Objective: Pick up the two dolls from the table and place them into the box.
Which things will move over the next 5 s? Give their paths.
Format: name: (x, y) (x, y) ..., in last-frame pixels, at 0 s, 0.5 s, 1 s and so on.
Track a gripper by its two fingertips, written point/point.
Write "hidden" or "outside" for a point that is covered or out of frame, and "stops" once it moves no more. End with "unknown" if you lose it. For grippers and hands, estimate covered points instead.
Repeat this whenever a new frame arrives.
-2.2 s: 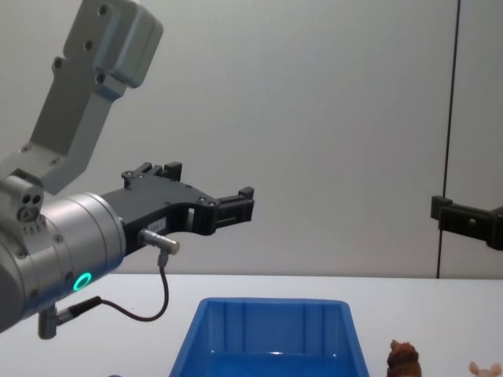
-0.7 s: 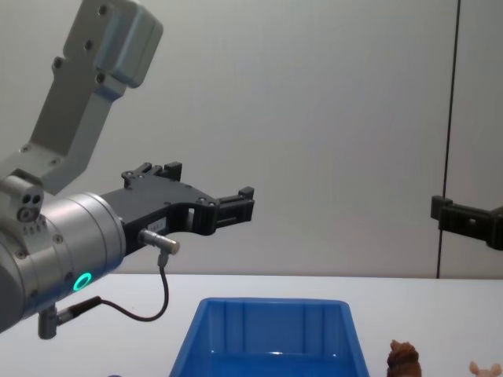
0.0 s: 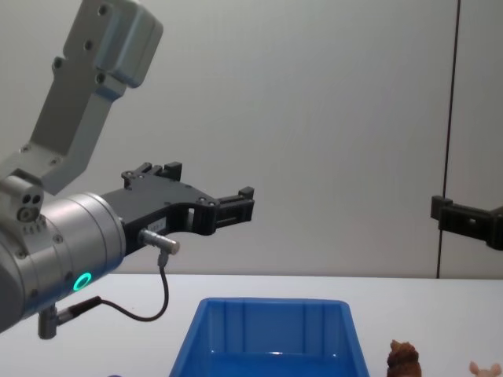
pink toy pig: (487, 372) (487, 372) (487, 372) (487, 372) (487, 372) (487, 372) (486, 371) (489, 354) (463, 298) (397, 258) (279, 327)
right gripper: (438, 209)/(501, 198) (449, 234)/(501, 222) (473, 293)/(501, 279) (487, 335)/(501, 318) outside outside outside outside (457, 323)/(490, 314) (394, 285)/(428, 276) (305, 287)/(352, 272)

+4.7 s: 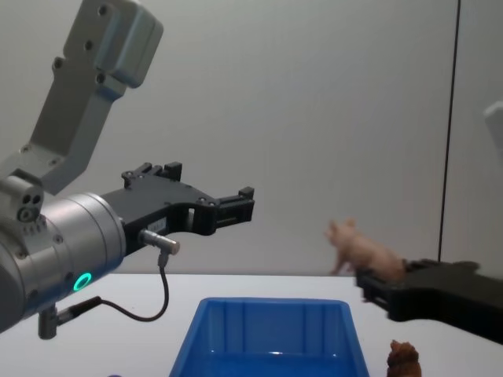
pink toy pig: (364, 254) (223, 375) hidden hidden hidden hidden hidden hidden hidden hidden hidden
brown toy lion: (404, 366) (404, 366) (404, 366) (404, 366) (404, 366) (404, 366) (404, 366) (404, 366) (406, 365) (414, 345) (403, 309)
right gripper: (362, 280)/(398, 272) (268, 291)/(321, 273) (265, 296)/(332, 275) (321, 305)/(392, 285) (388, 336)/(468, 313) (393, 365)/(479, 343) (390, 375)/(475, 369) outside outside outside (396, 333)/(429, 325)

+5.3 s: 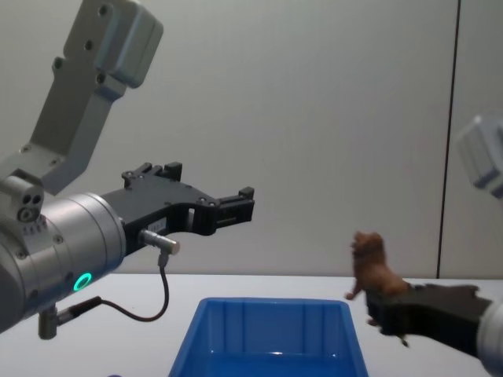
brown toy lion: (377, 279) (299, 343) (249, 368) stops
left gripper: (174, 173)/(248, 202) (174, 173)/(248, 202) (174, 173)/(248, 202) (174, 174)/(247, 203) (171, 176)/(244, 205) (134, 199)/(209, 222) (97, 247)/(172, 264) (79, 291)/(153, 305) (62, 334)/(134, 346) (67, 357)/(136, 365) (76, 373)/(130, 375)
right gripper: (373, 302)/(406, 294) (312, 298)/(361, 284) (314, 296)/(384, 280) (361, 288)/(440, 274) (401, 284)/(484, 271) (410, 284)/(493, 271) stops

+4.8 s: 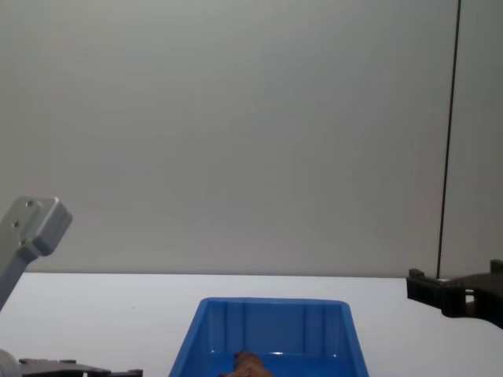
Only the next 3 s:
rounded blue toy: (115, 375) (112, 375) (110, 375) (123, 357) (160, 286) (191, 254) hidden
left gripper: (69, 371)/(137, 375) (86, 375)/(119, 375) (87, 375)/(114, 375) (104, 346)/(130, 351) (141, 273)/(165, 277) (193, 232)/(225, 240) (224, 220)/(270, 232)

